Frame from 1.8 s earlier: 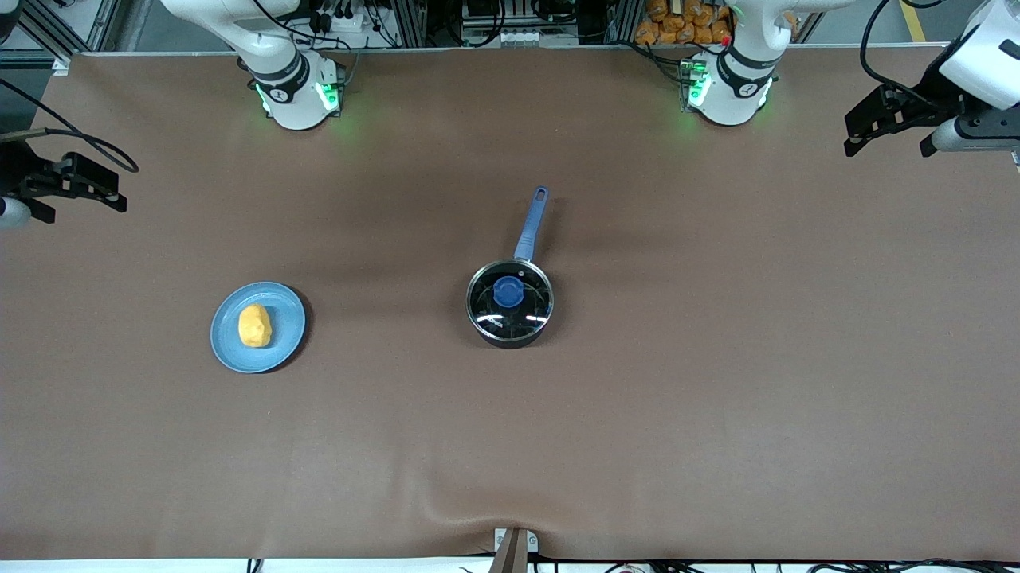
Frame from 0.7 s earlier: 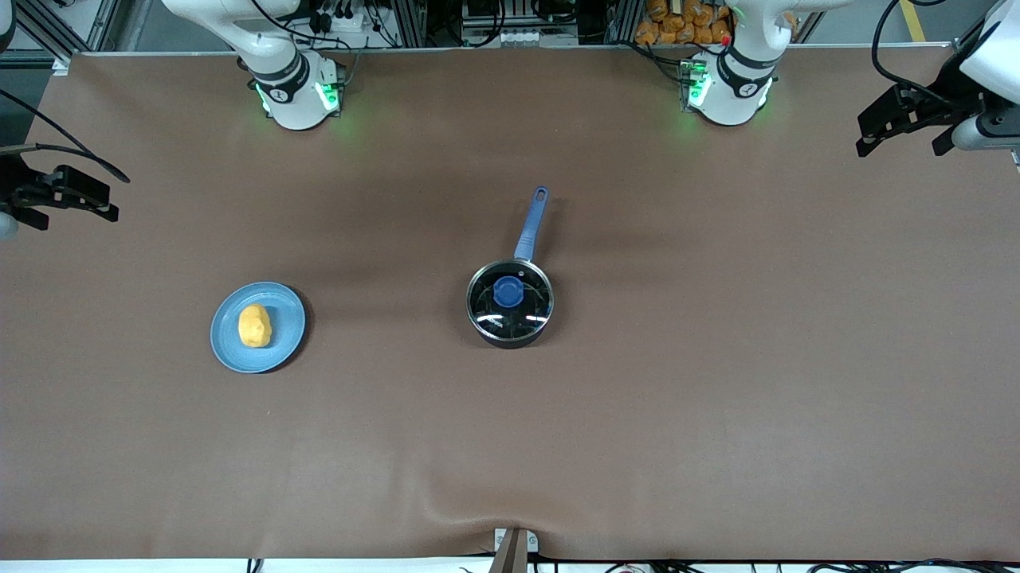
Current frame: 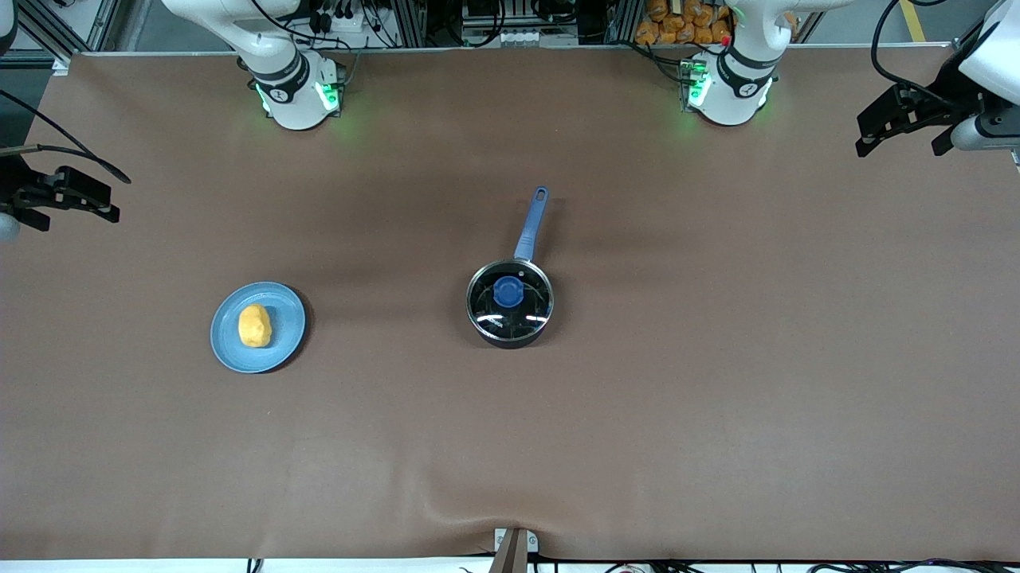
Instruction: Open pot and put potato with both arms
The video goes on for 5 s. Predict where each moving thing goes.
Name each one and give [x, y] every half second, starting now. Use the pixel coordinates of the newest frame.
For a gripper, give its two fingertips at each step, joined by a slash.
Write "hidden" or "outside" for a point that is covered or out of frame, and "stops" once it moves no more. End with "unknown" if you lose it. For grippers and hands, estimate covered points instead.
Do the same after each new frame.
robot's left gripper: [861, 152]/[931, 150] [860, 152]/[930, 150] [857, 152]/[927, 150] [855, 152]/[925, 151] [790, 163]/[859, 165] [658, 199]/[719, 196] [541, 243]/[595, 239] [493, 284]/[542, 280] [488, 297]/[534, 293] [486, 295]/[532, 292] [491, 293]/[521, 293]
robot's right gripper: [50, 224]/[115, 216] [51, 224]/[115, 216] [51, 224]/[116, 216] [51, 224]/[116, 216] [52, 224]/[117, 216] [55, 227]/[119, 219] [101, 271]/[160, 261] [156, 301]/[207, 293] [203, 318]/[247, 311] [226, 323]/[267, 317] [227, 326]/[268, 321]

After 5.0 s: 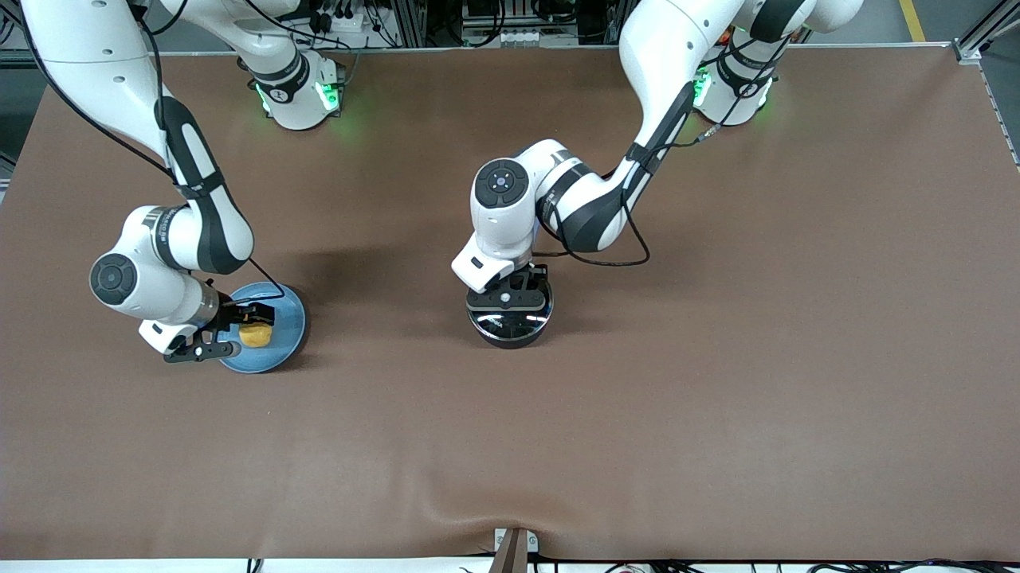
yellow potato: [255, 326] [254, 328] [254, 329] [244, 328] [235, 318] [291, 303] [371, 284] [459, 277] [502, 292] [508, 304] [508, 311]
glass lid with blue knob: [510, 299] [509, 298] [508, 297] [515, 292] [549, 285] [642, 276] [714, 272] [756, 275] [760, 285] [749, 296] [743, 302]
robot's left gripper: [491, 293]/[521, 293] [488, 292]/[517, 292] [486, 288]/[517, 288] [492, 280]/[525, 279] [530, 271]/[565, 269] [617, 266]/[655, 263] [715, 265]/[751, 264] [750, 269]/[784, 266] [754, 283]/[785, 280] [740, 294]/[768, 291] [739, 301]/[765, 297]
robot's right gripper: [227, 326]/[268, 321] [232, 328]/[272, 323] [244, 326]/[267, 323] [232, 325]/[256, 322] [224, 316]/[251, 309] [272, 302]/[300, 297] [357, 275]/[386, 274] [453, 266]/[481, 267] [490, 287]/[516, 287] [495, 299]/[520, 299] [496, 304]/[523, 304]

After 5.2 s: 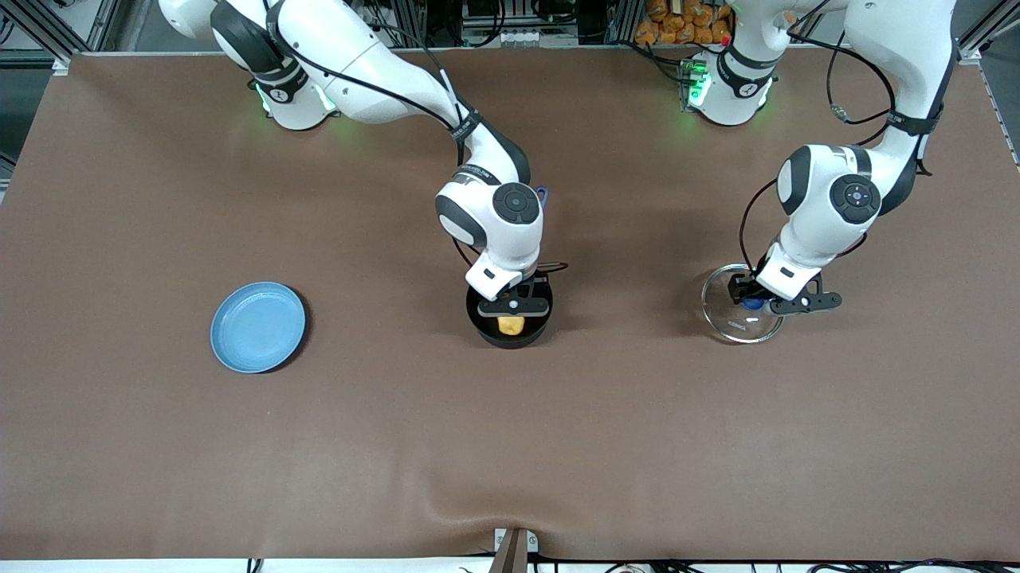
robot's left gripper: [737, 301]/[763, 298] [740, 303]/[766, 299] [737, 304]/[766, 300] [761, 315]/[806, 308] [812, 293]/[866, 284] [820, 235]/[882, 227] [821, 199]/[886, 193] [823, 181]/[889, 175] [826, 174]/[893, 169] [836, 175]/[904, 170] [836, 173]/[905, 167]
robot's right gripper: [491, 304]/[528, 304] [491, 306]/[531, 306] [464, 285]/[509, 287] [326, 253]/[385, 255] [199, 235]/[266, 236] [95, 216]/[167, 213] outside/[55, 193] [1, 200]/[75, 192] [15, 200]/[87, 193] [26, 203]/[94, 196] [36, 205]/[103, 198]

